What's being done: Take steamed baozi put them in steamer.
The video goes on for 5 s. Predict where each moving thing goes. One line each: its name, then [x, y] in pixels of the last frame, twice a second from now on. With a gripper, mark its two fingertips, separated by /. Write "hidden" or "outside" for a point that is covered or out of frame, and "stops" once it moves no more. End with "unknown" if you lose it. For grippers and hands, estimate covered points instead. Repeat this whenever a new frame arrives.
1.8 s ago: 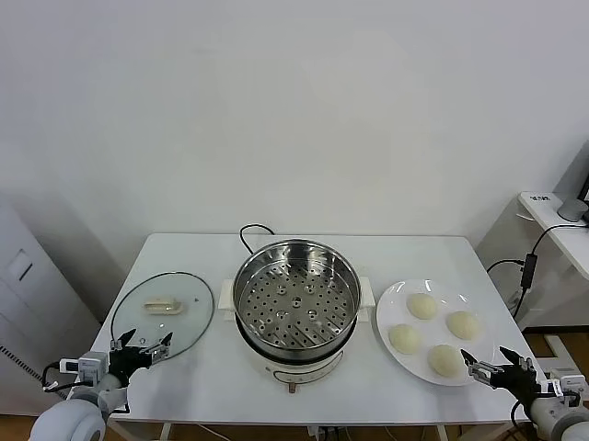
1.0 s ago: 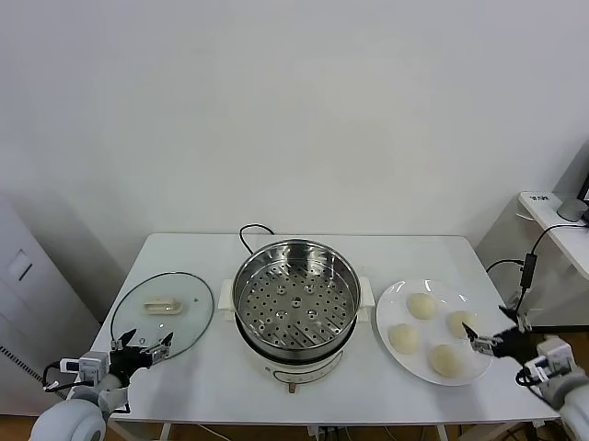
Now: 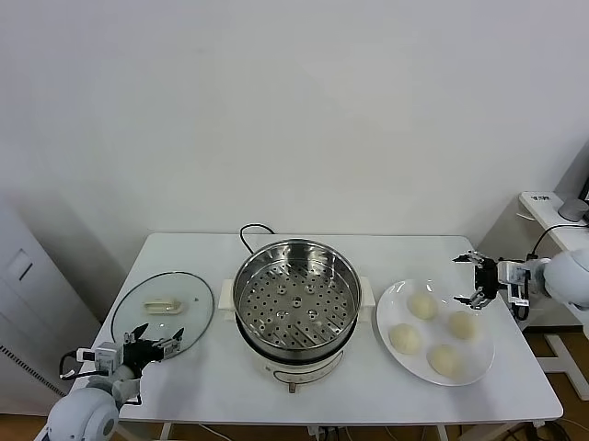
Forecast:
white baozi: [421, 306] [421, 306] [421, 306] [423, 301] [425, 293] [410, 269] [358, 238] [310, 241] [300, 259] [295, 272] [296, 273]
robot's right gripper: [456, 257]/[458, 291] [439, 272]/[448, 304] [424, 275]/[435, 305] [422, 285]/[430, 304] [426, 279]/[433, 295] [409, 240]/[418, 256] [336, 216]/[352, 229] [299, 235]/[318, 240] [297, 257]/[315, 259] [293, 267]/[311, 269] [290, 266]/[322, 268]

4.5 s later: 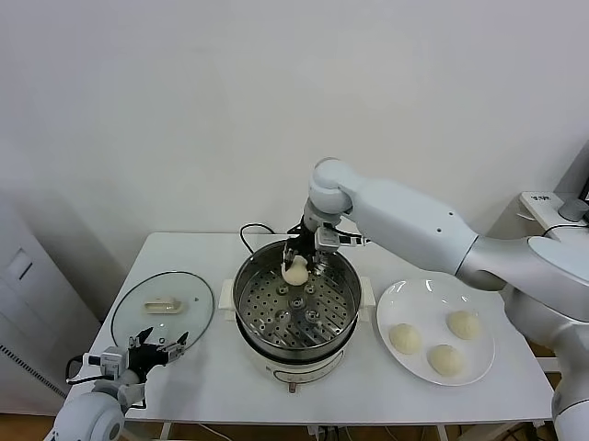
white baozi: [404, 338] [404, 338] [404, 338] [404, 338] [404, 338] [404, 338] [404, 338] [404, 338] [411, 328] [401, 283] [347, 259]
robot's right gripper: [293, 267]/[311, 269] [290, 266]/[322, 268] [327, 240]/[363, 251] [388, 237]/[415, 266] [406, 271]/[425, 301] [405, 293]/[421, 324] [403, 310]/[417, 339] [405, 321]/[415, 341] [413, 309]/[423, 328] [398, 258]/[406, 278] [338, 241]/[343, 261]

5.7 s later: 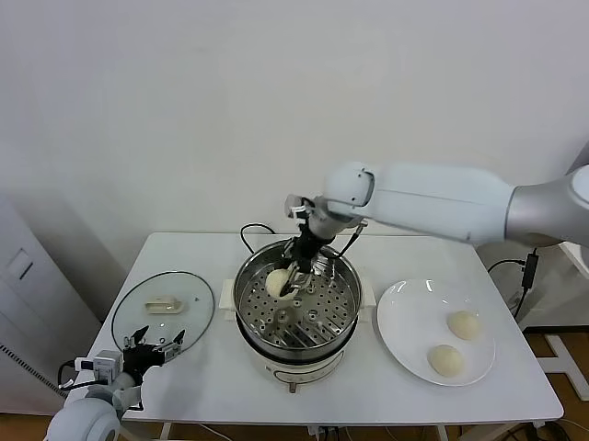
white baozi: [281, 284] [267, 297] stops
white baozi: [445, 360] [445, 360] [445, 360] [445, 360] [445, 360] [445, 360] [445, 360] [445, 360] [446, 356] [429, 318] [383, 276]
robot's right gripper: [282, 274]/[285, 294] [273, 283]/[273, 303] [273, 267]/[274, 299] [342, 239]/[350, 272] [428, 263]/[444, 297] [447, 298]/[468, 332] [446, 320]/[466, 353] [444, 334]/[460, 362] [446, 344]/[455, 362] [431, 288]/[441, 305] [363, 236]/[377, 251]

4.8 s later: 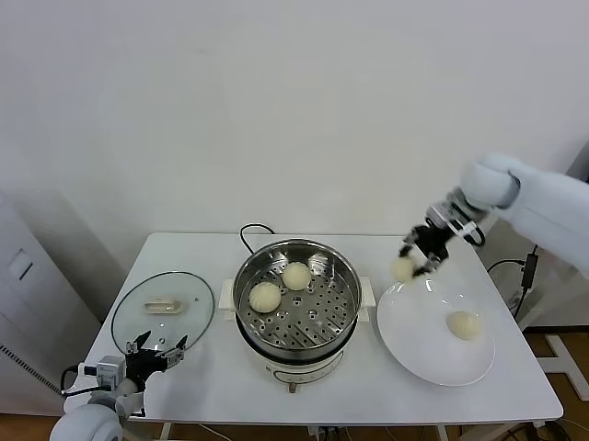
white baozi: [404, 269] [352, 287] [300, 304] [296, 325] [297, 333] stops
robot's right gripper: [394, 246]/[407, 262] [318, 251]/[336, 262] [295, 301]/[316, 304] [291, 321]/[313, 321] [288, 328]/[321, 325] [305, 267]/[342, 278] [398, 238]/[425, 265] [457, 264]/[481, 293] [465, 285]/[485, 316] [462, 296]/[479, 326] [462, 306]/[474, 327]

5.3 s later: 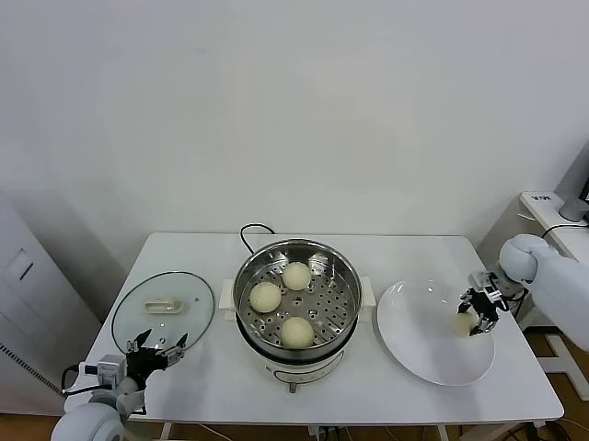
white baozi: [467, 323] [448, 290] [401, 284] [355, 277] [328, 287] [328, 300] stops
robot's left gripper: [165, 311]/[199, 315] [166, 311]/[201, 315] [166, 312]/[201, 316] [166, 311]/[201, 315] [164, 311]/[199, 315] [164, 311]/[199, 315] [163, 306]/[198, 310] [160, 298]/[194, 302] [150, 290]/[185, 297] [136, 278]/[170, 293] [151, 269]/[172, 292]
robot's right gripper: [466, 305]/[475, 323] [444, 269]/[452, 289] [390, 247]/[395, 267] [347, 254]/[350, 274] [334, 271]/[336, 292] [332, 275]/[335, 305] [340, 238]/[336, 271] [358, 204]/[340, 229] [413, 214]/[386, 228] [458, 245]/[426, 251] [472, 261]/[439, 264]

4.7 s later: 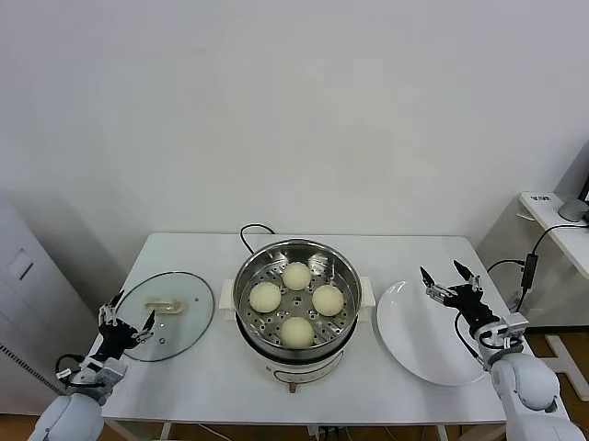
glass lid with cream handle: [163, 316] [163, 316] [163, 316] [155, 308] [148, 300] [145, 291] [161, 273] [196, 268] [239, 272] [265, 278] [282, 284]
robot's left gripper: [139, 273]/[169, 292] [158, 270]/[173, 293] [170, 265]/[176, 286] [176, 266]/[178, 283] [173, 270]/[173, 275] [158, 248]/[158, 249] [171, 225]/[172, 227] [213, 220]/[214, 222] [256, 229]/[256, 231] [288, 231]/[288, 233] [306, 241]/[306, 242]
robot's right gripper: [466, 253]/[433, 257] [473, 265]/[440, 268] [474, 273]/[441, 275] [480, 277]/[447, 278] [480, 276]/[447, 278] [481, 271]/[448, 273] [481, 269]/[448, 271] [485, 266]/[451, 269] [485, 269]/[451, 271] [486, 272]/[452, 274] [485, 275]/[452, 277]

